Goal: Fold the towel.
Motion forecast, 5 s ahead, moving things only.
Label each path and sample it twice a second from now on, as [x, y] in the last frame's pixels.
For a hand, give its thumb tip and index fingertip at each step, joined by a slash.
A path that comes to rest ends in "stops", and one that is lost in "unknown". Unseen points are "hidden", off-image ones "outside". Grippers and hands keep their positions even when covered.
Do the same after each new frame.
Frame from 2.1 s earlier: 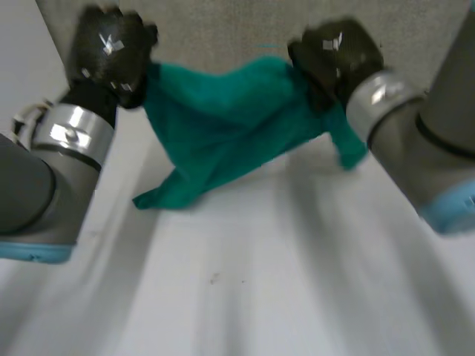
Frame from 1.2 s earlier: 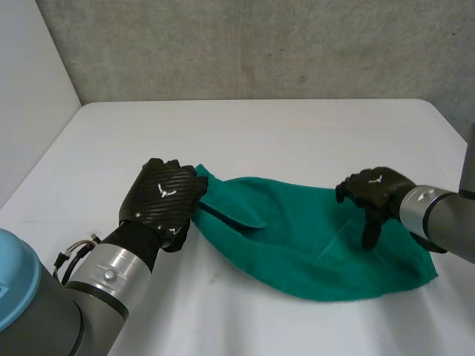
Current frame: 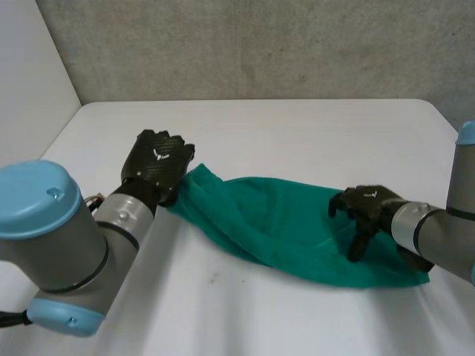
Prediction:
green towel: [301, 231] [298, 229] [262, 205] [210, 174] [193, 174] [212, 185] [230, 185] [249, 185] [246, 194] stops
left robot hand: [180, 185]/[189, 165] [175, 188]/[183, 167] [169, 138]/[177, 118] [161, 71]/[167, 49] [150, 56]/[154, 27] [148, 98]/[154, 73] [162, 148]/[169, 126] [177, 198]/[185, 178] [172, 225]/[188, 196] [117, 238]/[130, 202] [134, 249]/[142, 226]
right robot hand: [353, 258]/[332, 215] [344, 255]/[324, 227] [336, 219]/[321, 188] [307, 193]/[296, 144] [244, 207]/[237, 164] [299, 163]/[291, 150] [319, 190]/[308, 172] [339, 217]/[324, 194] [349, 234]/[338, 212] [350, 236]/[339, 214] [355, 234]/[344, 214]

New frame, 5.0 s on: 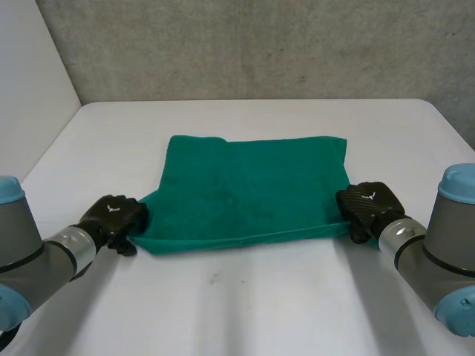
green towel: [247, 194] [251, 203] [255, 212] [256, 215] [265, 219] [267, 172] [237, 30] [257, 184] [268, 211] [273, 202] [273, 201]
left robot hand: [134, 249]/[142, 226] [125, 234]/[133, 214] [117, 218]/[123, 201] [114, 212]/[119, 196] [116, 220]/[123, 204] [109, 180]/[116, 164] [85, 56]/[86, 36] [113, 216]/[124, 201] [141, 204]/[152, 189] [174, 176]/[182, 161] [176, 168]/[185, 154]
right robot hand: [355, 234]/[344, 214] [360, 242]/[352, 221] [366, 250]/[360, 229] [378, 253]/[373, 230] [392, 243]/[382, 225] [405, 188]/[391, 171] [417, 39]/[410, 19] [391, 213]/[375, 194] [389, 211]/[373, 190] [382, 189]/[370, 171] [373, 185]/[359, 165]

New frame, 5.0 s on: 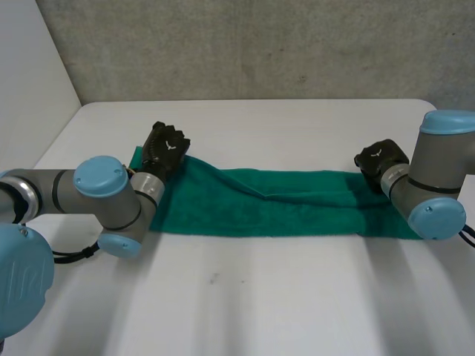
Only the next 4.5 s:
green towel: [273, 201] [281, 189] [281, 195] [285, 200] [307, 202] [315, 205] [284, 211] [282, 211] [253, 212] [257, 213]
left robot hand: [176, 168]/[185, 154] [176, 157]/[184, 142] [170, 177]/[182, 132] [165, 195]/[181, 125] [164, 203]/[180, 134] [163, 200]/[177, 131] [179, 199]/[197, 129] [201, 199]/[222, 126] [196, 194]/[209, 120] [225, 239]/[225, 178]
right robot hand: [373, 185]/[359, 165] [383, 154]/[375, 135] [400, 200]/[390, 167] [425, 230]/[415, 191] [446, 193]/[441, 173] [351, 159]/[329, 128] [306, 207]/[276, 164] [349, 232]/[331, 205] [245, 245]/[212, 195] [277, 238]/[260, 187]

